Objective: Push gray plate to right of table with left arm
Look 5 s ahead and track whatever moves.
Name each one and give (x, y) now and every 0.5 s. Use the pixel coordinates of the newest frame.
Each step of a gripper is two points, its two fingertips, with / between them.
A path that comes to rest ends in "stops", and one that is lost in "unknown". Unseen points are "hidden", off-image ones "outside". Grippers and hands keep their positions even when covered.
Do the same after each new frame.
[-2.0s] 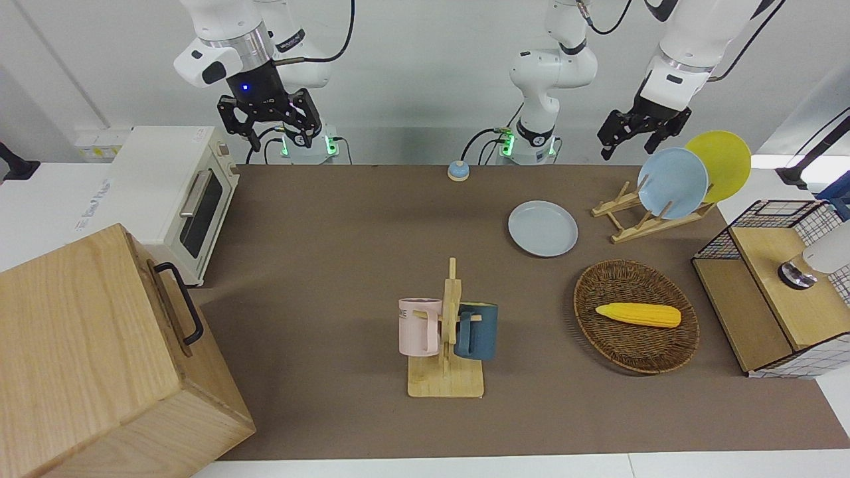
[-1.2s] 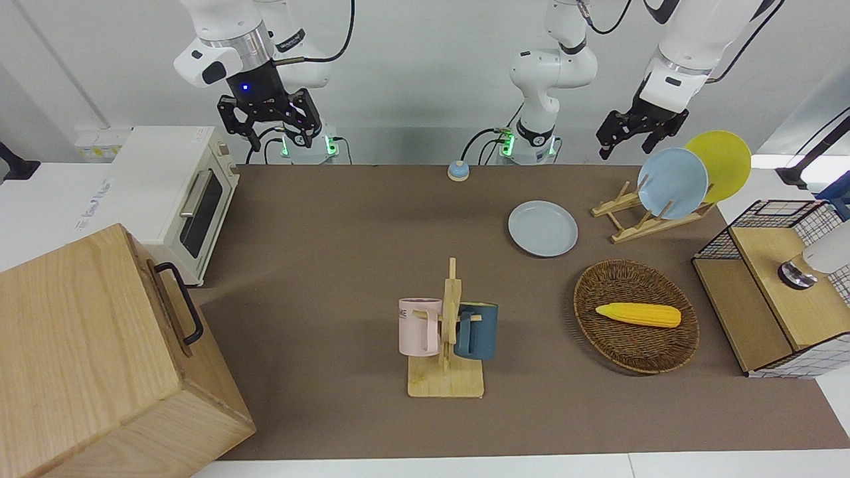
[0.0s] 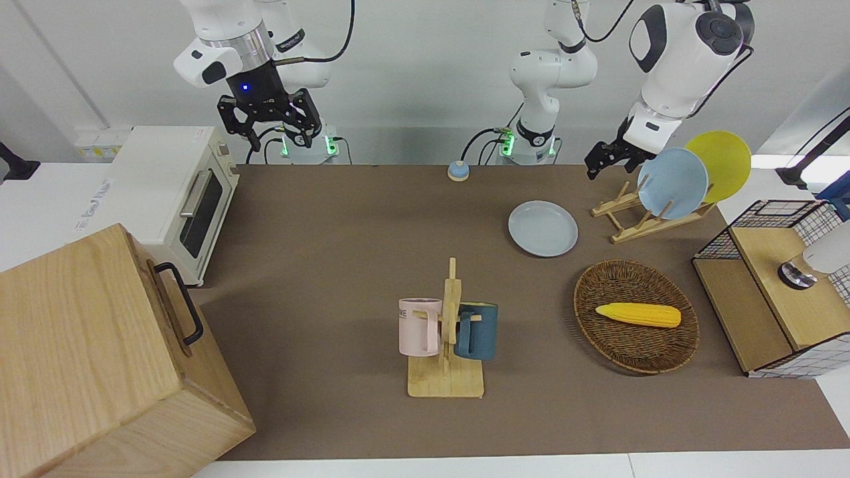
gray plate: (543, 228) (543, 228) (543, 228) (543, 228) (543, 228) (543, 228) (543, 228) (541, 228) (538, 226) (531, 227) (511, 227)
right gripper: (591, 178)/(628, 171) (587, 198)/(620, 192) (579, 207)/(610, 202) (572, 211)/(601, 206) (566, 215)/(592, 211) (564, 217)/(584, 214) (565, 219)/(577, 218) (565, 220)/(572, 220) (563, 221)/(570, 221) (556, 222)/(562, 222) (536, 221)/(542, 221)

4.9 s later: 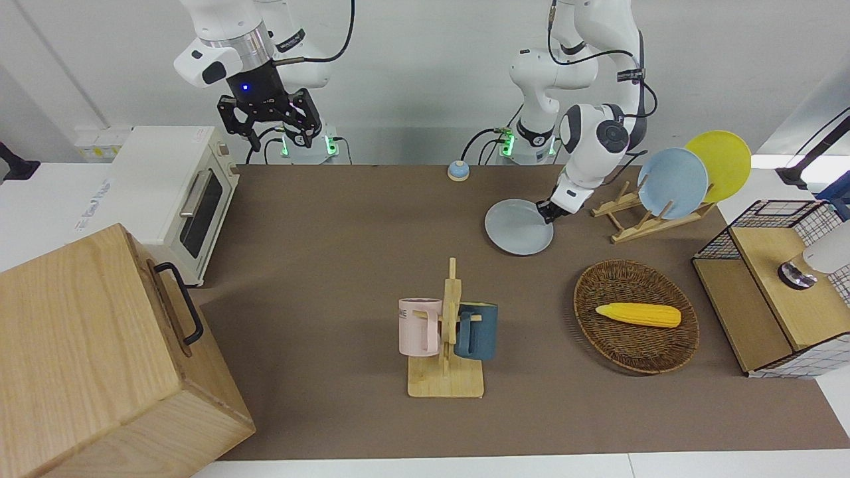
gray plate: (519, 227) (490, 226) (462, 224) (441, 227) (416, 226) (409, 226) (395, 226) (386, 225) (379, 224) stops
right gripper: (545, 222)/(550, 222) (513, 218)/(520, 219) (486, 215)/(491, 216) (464, 216)/(470, 219) (439, 214)/(446, 217) (432, 214)/(439, 216) (419, 214)/(425, 216) (410, 213)/(416, 216) (402, 212)/(408, 215) (415, 214)/(444, 212) (442, 212)/(477, 208)

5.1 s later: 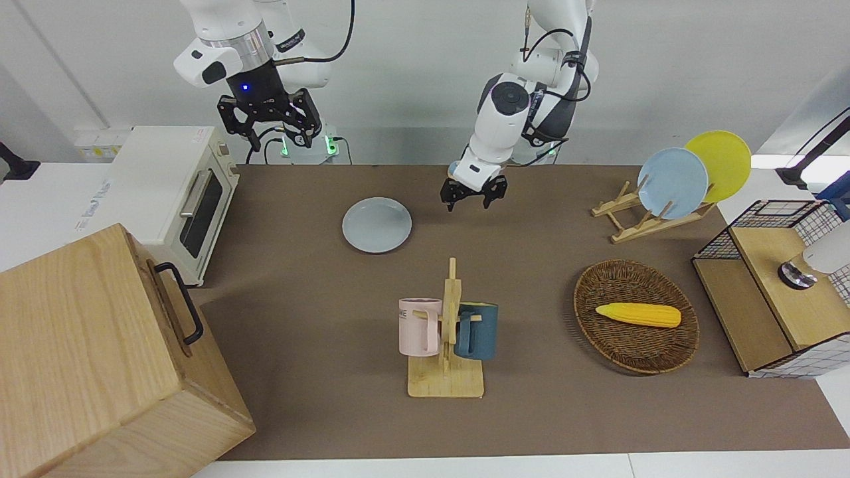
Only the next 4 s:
right gripper: (450, 211)/(486, 207) (516, 216)/(553, 213) (551, 212)/(591, 210) (573, 198)/(614, 194) (584, 185)/(627, 182) (595, 170)/(637, 167) (606, 156)/(648, 152) stops

